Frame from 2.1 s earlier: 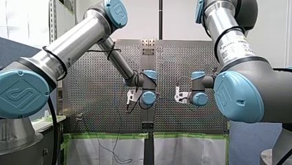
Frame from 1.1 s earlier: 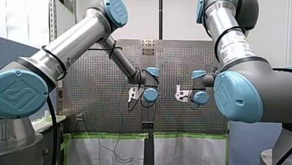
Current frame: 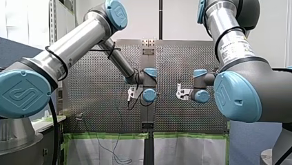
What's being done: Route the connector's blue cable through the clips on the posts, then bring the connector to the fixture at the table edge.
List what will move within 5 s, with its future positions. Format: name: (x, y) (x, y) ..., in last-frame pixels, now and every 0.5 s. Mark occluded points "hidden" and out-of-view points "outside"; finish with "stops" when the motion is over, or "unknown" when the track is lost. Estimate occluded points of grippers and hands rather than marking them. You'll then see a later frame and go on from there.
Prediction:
robot's left gripper: (147, 95) (147, 95) (146, 93) (145, 93) (145, 92) (145, 91) (145, 92) (146, 93) (148, 93) (151, 95) (153, 98)

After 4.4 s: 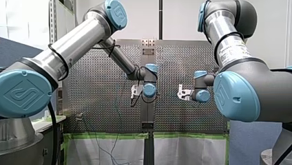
robot's left gripper: (151, 93) (153, 99) (155, 96) (156, 96) (158, 95) (158, 93) (158, 86) (155, 78) (150, 70) (145, 64) (138, 62)

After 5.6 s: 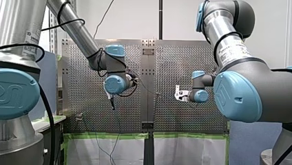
blue cable with connector: (119, 114) (118, 114) (120, 113) (124, 109) (124, 107) (124, 105) (126, 103) (129, 102) stops
robot's left gripper: (133, 80) (127, 86) (119, 95) (121, 96) (122, 94) (121, 93) (121, 93) (121, 92) (119, 93) (117, 94) (117, 95)
robot's right gripper: (182, 96) (183, 94) (187, 85) (190, 74) (193, 66) (196, 66) (207, 76) (217, 75) (214, 72) (213, 72) (219, 70)

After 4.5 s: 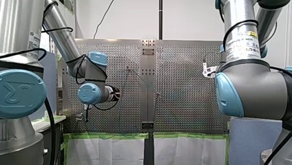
robot's left gripper: (117, 94) (117, 95) (115, 95) (113, 95) stops
robot's right gripper: (213, 72) (219, 70) (219, 68) (217, 71) (219, 70) (217, 71) stops

